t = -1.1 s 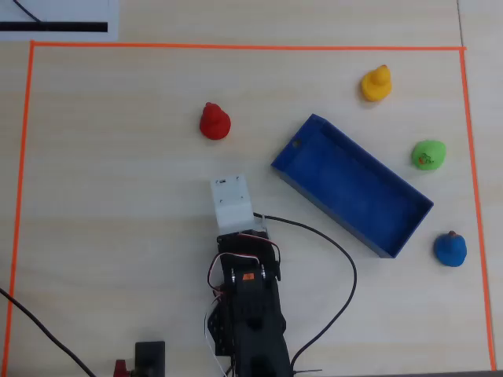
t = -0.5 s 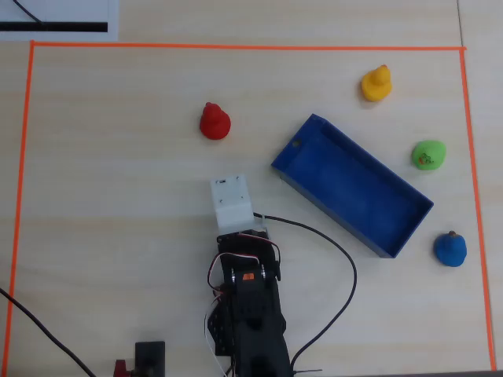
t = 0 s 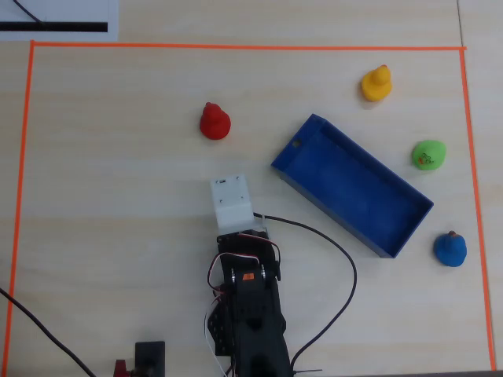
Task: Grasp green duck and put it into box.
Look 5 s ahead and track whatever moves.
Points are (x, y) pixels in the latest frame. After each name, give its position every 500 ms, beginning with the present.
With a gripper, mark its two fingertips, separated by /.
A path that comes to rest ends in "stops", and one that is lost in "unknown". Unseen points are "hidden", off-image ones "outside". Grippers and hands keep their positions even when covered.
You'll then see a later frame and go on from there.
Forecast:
gripper: (242, 233)/(242, 233) (242, 233)/(242, 233) (242, 234)/(242, 234) (243, 233)/(243, 233) (261, 208)/(261, 208) (372, 104)/(370, 103) (472, 98)/(457, 83) (477, 128)/(464, 114) (443, 157)/(427, 143) (430, 154)/(413, 140) (431, 150)/(424, 144)

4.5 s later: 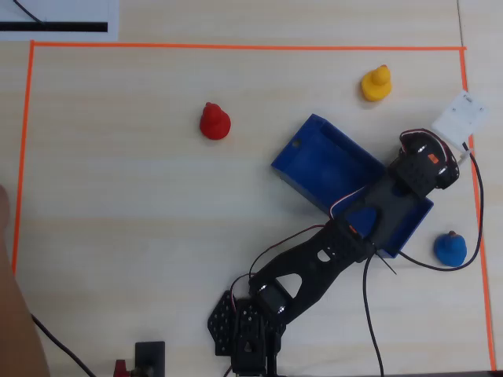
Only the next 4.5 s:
gripper: (430, 154)/(413, 140) (431, 150)/(424, 144) (427, 146)/(423, 142) (416, 140)/(411, 136) (386, 192)/(382, 189) (383, 193)/(379, 190) (384, 194)/(367, 181) (369, 121)/(369, 121) (245, 207)/(245, 207) (244, 231)/(244, 231)

